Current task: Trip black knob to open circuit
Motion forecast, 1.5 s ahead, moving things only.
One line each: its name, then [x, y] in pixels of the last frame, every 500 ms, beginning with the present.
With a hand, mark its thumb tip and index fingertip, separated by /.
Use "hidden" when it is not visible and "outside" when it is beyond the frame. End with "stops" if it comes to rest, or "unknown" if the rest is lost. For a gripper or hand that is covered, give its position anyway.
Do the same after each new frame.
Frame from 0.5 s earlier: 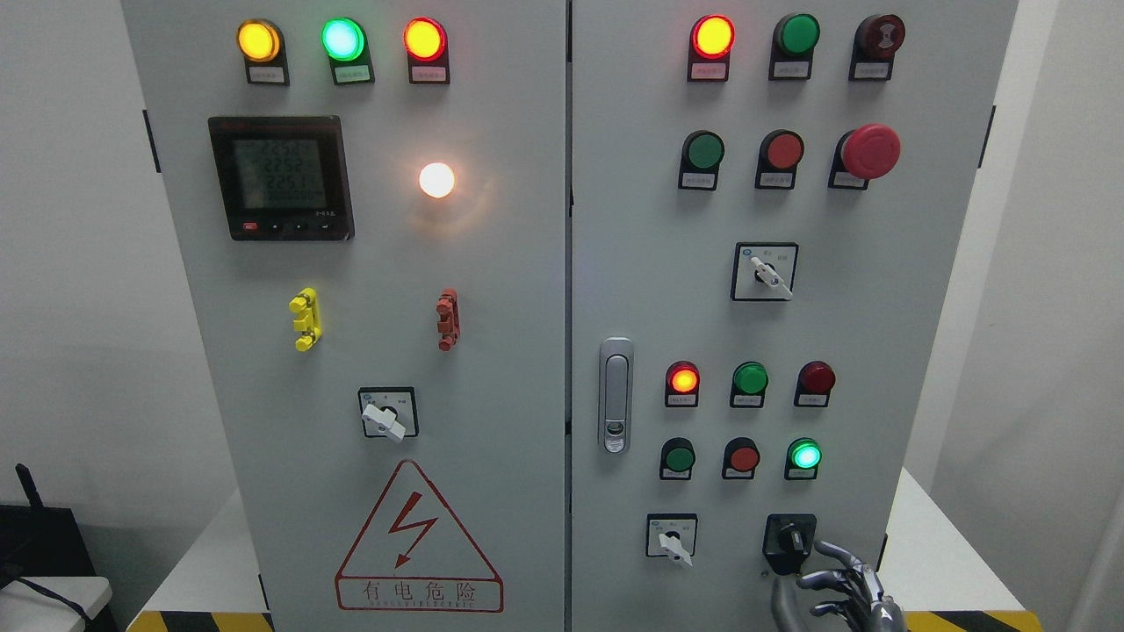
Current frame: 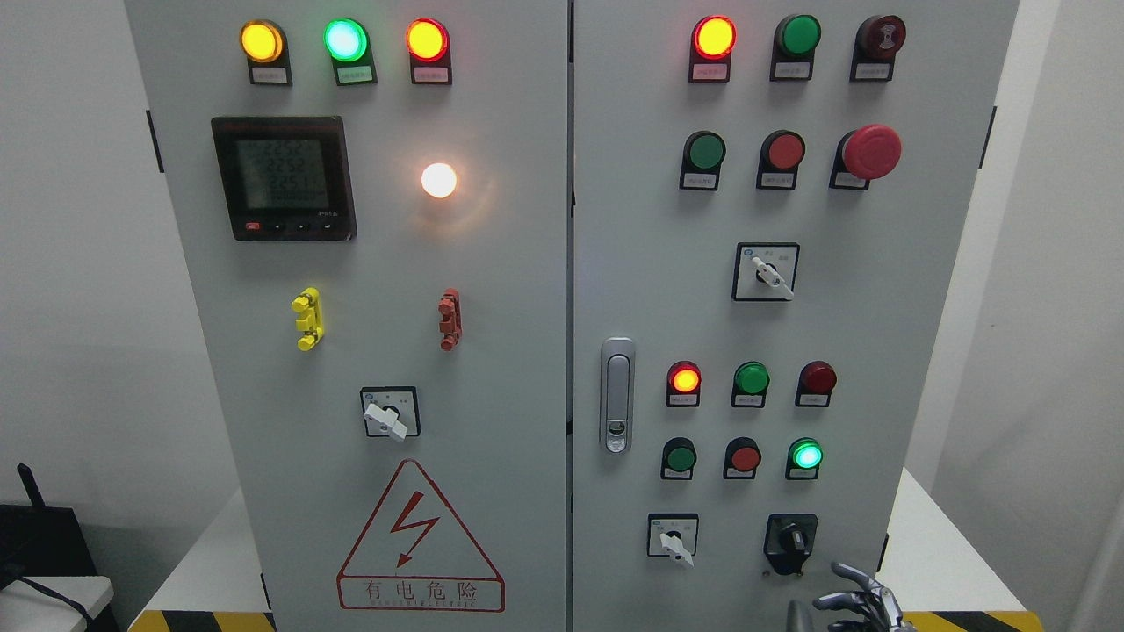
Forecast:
robot hand: [796, 602]/[832, 567] [790, 630]/[824, 585] [790, 630]/[822, 623] outside

